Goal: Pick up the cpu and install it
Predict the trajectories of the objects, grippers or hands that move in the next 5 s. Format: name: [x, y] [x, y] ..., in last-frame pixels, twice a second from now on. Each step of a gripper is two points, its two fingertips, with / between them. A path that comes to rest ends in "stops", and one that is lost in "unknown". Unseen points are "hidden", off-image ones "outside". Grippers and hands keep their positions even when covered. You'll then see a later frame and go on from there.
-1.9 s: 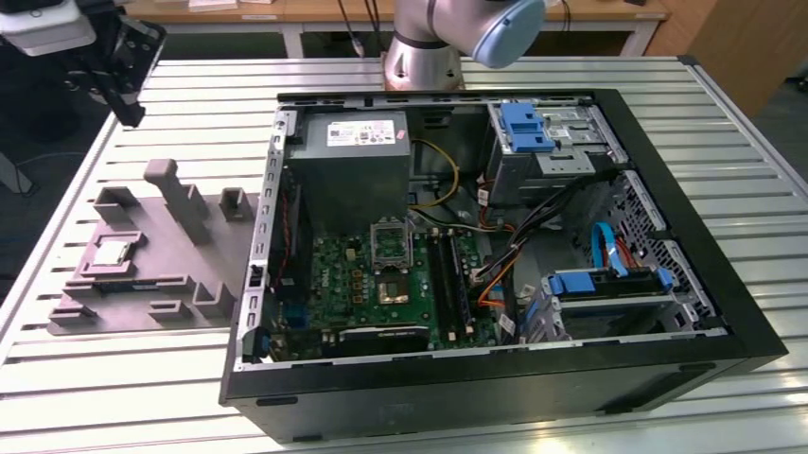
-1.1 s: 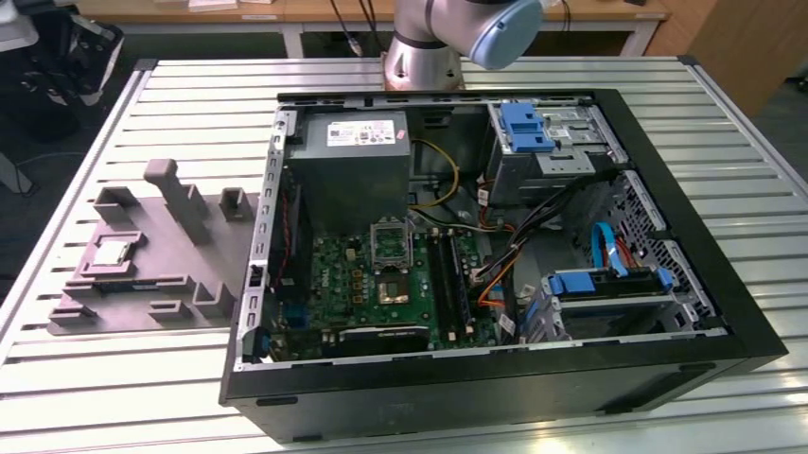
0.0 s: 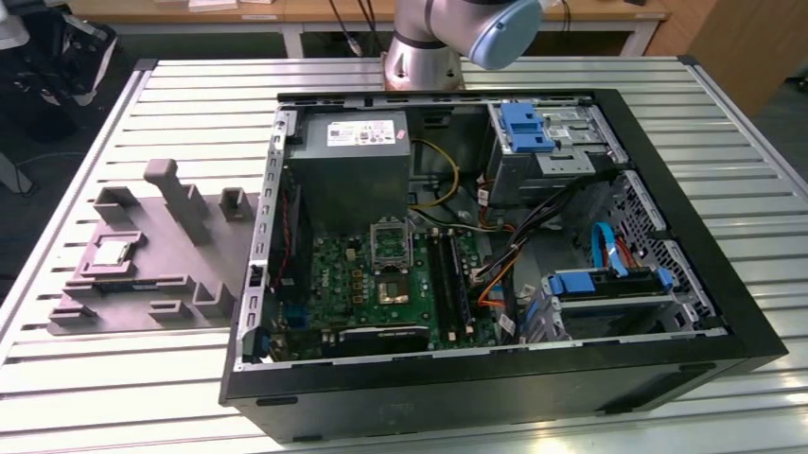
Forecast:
gripper: [94, 135]/[94, 135] [84, 136]/[83, 136] [67, 137]/[67, 137] [49, 138]/[48, 138] [34, 139]/[33, 139] [34, 139]/[33, 139] [34, 139]/[33, 139] [34, 139]/[33, 139] [44, 139]/[24, 139] [55, 137]/[10, 137] [57, 137]/[4, 138]

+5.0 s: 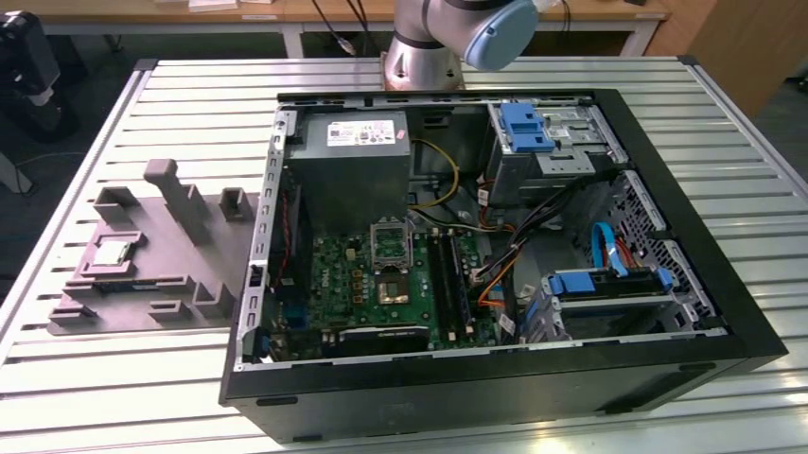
gripper: [57, 137]/[4, 138] [55, 140]/[1, 142] [50, 143]/outside [50, 142]/outside [50, 143]/outside [55, 147]/[2, 150] [60, 154]/[9, 156] [66, 160]/[15, 163] stops

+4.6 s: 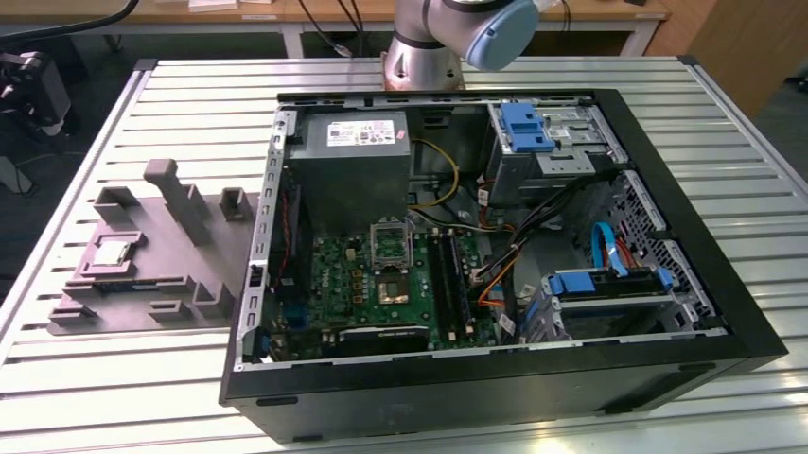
gripper: [68, 162]/[17, 165] [68, 163]/[17, 165] [69, 168]/[18, 171] [72, 178]/[22, 181] [73, 181]/[23, 184] [73, 181]/[23, 184] [76, 180]/[18, 183] [78, 179]/[15, 183] [79, 181]/[17, 185] [82, 186]/[20, 189] [86, 190]/[24, 195]

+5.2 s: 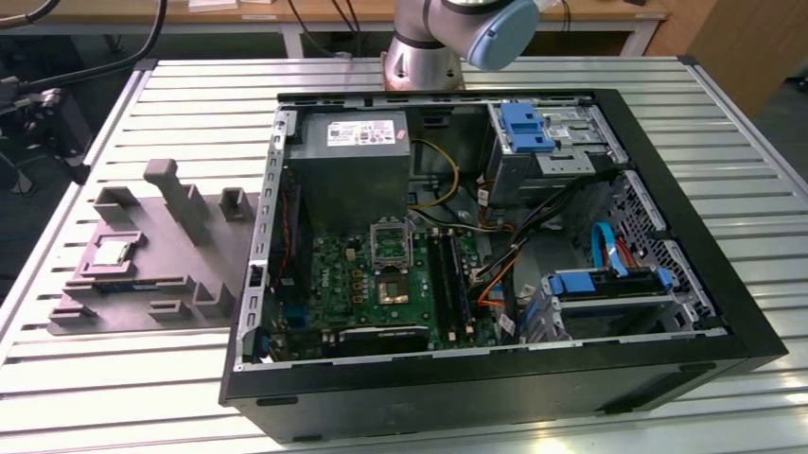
gripper: [88, 192]/[26, 197] [91, 198]/[30, 204] [92, 199]/[32, 204] [92, 199]/[32, 204] [92, 199]/[32, 204] [94, 206]/[34, 212] [99, 211]/[40, 216] [103, 217]/[46, 221] [107, 221]/[51, 225] [110, 224]/[54, 228] [113, 228]/[58, 232]

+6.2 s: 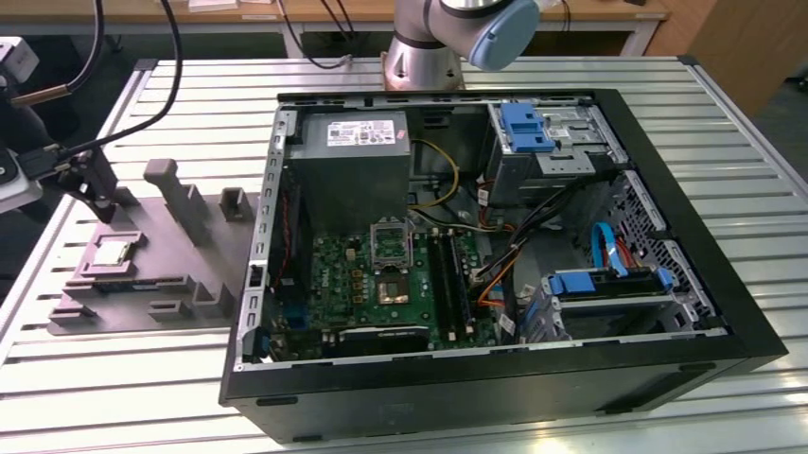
gripper: [115, 229]/[60, 233] [118, 234]/[64, 237] [122, 237]/[68, 241] [125, 241]/[71, 245] [127, 245]/[74, 248] [127, 247]/[75, 251] [129, 250]/[78, 252] [133, 254]/[83, 256] [137, 258]/[87, 260] [140, 262]/[92, 263] [143, 264]/[95, 265]

